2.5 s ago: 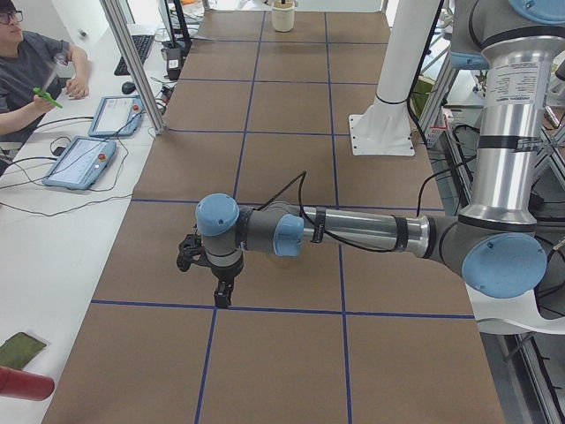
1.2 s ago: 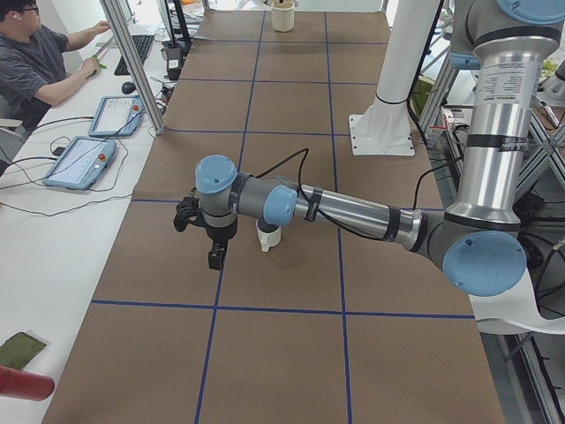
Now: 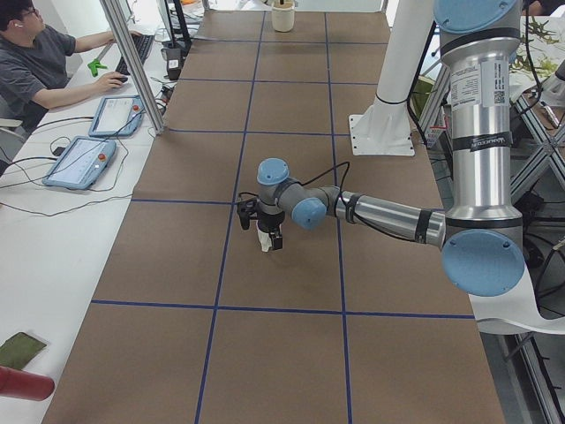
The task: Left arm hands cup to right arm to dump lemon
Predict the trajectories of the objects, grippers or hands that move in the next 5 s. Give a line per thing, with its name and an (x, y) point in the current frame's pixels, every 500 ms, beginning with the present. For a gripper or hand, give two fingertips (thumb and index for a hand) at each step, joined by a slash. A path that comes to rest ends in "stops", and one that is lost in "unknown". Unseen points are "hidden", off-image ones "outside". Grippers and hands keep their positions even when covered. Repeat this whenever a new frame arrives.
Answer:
white cup with handle: (268, 235) (271, 233) (273, 231) (263, 202) (250, 167) (240, 141) (231, 118) (221, 96) (218, 89) (228, 85) (238, 81)
robot's left gripper: (273, 248)/(268, 226) (276, 248)/(271, 227) (275, 239)/(274, 235) (272, 214)/(271, 213) (254, 170)/(254, 169) (241, 123)/(241, 122) (232, 101)/(232, 100) (226, 96)/(226, 95) (222, 90)/(222, 89) (229, 88)/(228, 87) (241, 82)/(241, 81)
robot's right gripper: (283, 6)/outside (283, 6)/outside (282, 6)/outside (279, 5)/outside (268, 5)/outside (252, 17)/(247, 10) (245, 33)/(238, 27) (250, 42)/(239, 38) (263, 62)/(250, 57) (269, 69)/(255, 63) (271, 72)/(257, 67)

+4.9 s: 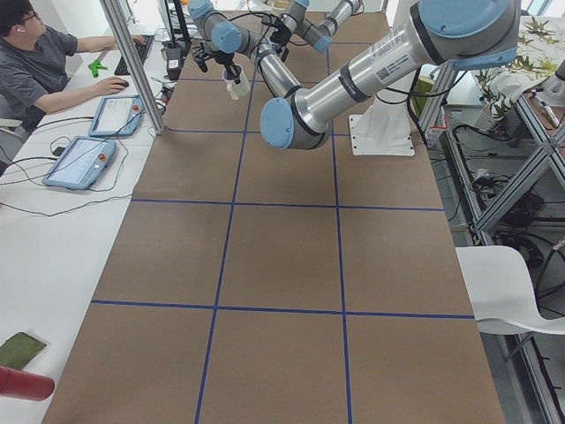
white cup with handle: (236, 82) (244, 79) (253, 76) (258, 73) (259, 71) (260, 70) (261, 69) (261, 69) (259, 64) (257, 58) hidden
hand on the left: (119, 79)/(129, 84) (119, 79)/(129, 84) (119, 79)/(129, 84) (119, 79)/(129, 84) (119, 80)/(129, 84) (119, 80)/(128, 84) (112, 79)/(122, 83) (79, 70)/(88, 76) (48, 65)/(57, 73) (30, 63)/(39, 70) (29, 58)/(37, 66)
hand on the right: (136, 42)/(146, 42) (133, 42)/(142, 41) (130, 42)/(138, 41) (120, 47)/(126, 49) (100, 46)/(103, 46) (78, 41)/(77, 38) (57, 39)/(53, 34) (42, 50)/(36, 50) (34, 59)/(27, 65) (32, 64)/(25, 73) (30, 63)/(22, 74)
robot's left gripper: (238, 84)/(238, 83) (249, 78)/(249, 78) (256, 77)/(256, 76) (259, 73)/(259, 72) (263, 72)/(263, 71) (264, 70)/(264, 69) (264, 70)/(264, 69) (266, 72)/(263, 66) (265, 70)/(258, 55) (260, 70)/(252, 54) (258, 70)/(250, 55)
robot's right gripper: (270, 70)/(256, 65) (272, 74)/(258, 70) (271, 74)/(257, 69) (269, 74)/(256, 69) (270, 75)/(256, 69) (270, 75)/(256, 70) (269, 75)/(256, 70) (269, 75)/(256, 70) (268, 74)/(256, 69) (260, 57)/(250, 52) (258, 36)/(253, 29)

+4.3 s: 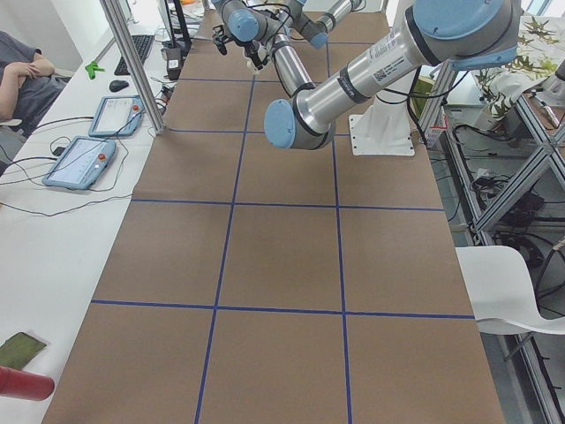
hand on the left: (31, 64)/(40, 72) (30, 60)/(38, 68) (29, 57)/(37, 66) (30, 57)/(38, 66) (30, 58)/(39, 67) (29, 58)/(37, 67) (27, 57)/(35, 65) (24, 49)/(33, 54) stops
hand on the right: (34, 64)/(26, 72) (31, 63)/(23, 73) (29, 63)/(22, 74) (30, 63)/(23, 75) (31, 63)/(24, 76) (31, 62)/(24, 74) (30, 61)/(23, 71) (25, 52)/(17, 51) (23, 49)/(15, 46) stops
robot's left gripper: (261, 69)/(254, 54) (259, 70)/(251, 55) (251, 70)/(243, 54) (240, 91)/(234, 73) (231, 128)/(230, 110) stops
robot's right gripper: (264, 67)/(253, 62) (257, 44)/(250, 37) (261, 22)/(257, 15) (260, 0)/outside outside outside outside outside stops

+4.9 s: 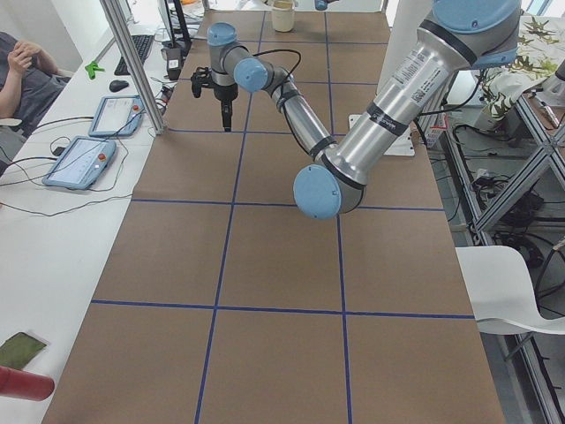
robot's left gripper: (228, 131)/(228, 113) (228, 131)/(228, 113) (227, 131)/(228, 113) (227, 130)/(228, 113) (226, 129)/(227, 112) (227, 129)/(228, 112) (227, 127)/(229, 111) (227, 125)/(229, 109) (227, 124)/(229, 109) (227, 120)/(229, 104) (226, 119)/(228, 104)

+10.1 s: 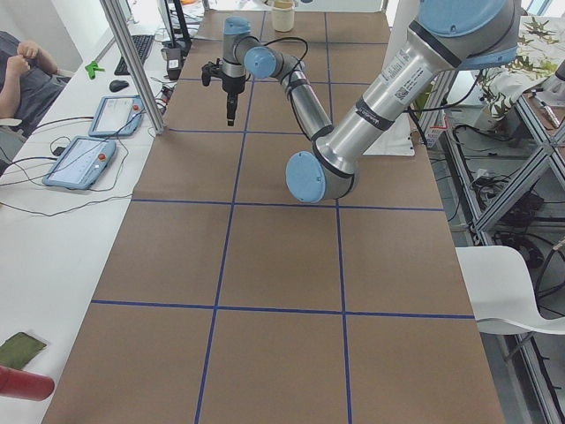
white cup with handle: hidden hidden (209, 6) hidden hidden hidden hidden (253, 79) stops
robot's left gripper: (231, 126)/(232, 111) (228, 125)/(228, 110) (221, 132)/(222, 115) (221, 131)/(219, 113) (227, 115)/(223, 99) (234, 104)/(229, 88) (245, 91)/(241, 74) (252, 88)/(248, 72) (256, 88)/(253, 74) (257, 87)/(255, 77) (257, 86)/(256, 80)
robot's right gripper: outside outside (214, 6)/(215, 4) (218, 42)/(217, 35) (233, 69)/(231, 58) (246, 82)/(243, 70) (255, 88)/(251, 76) stops

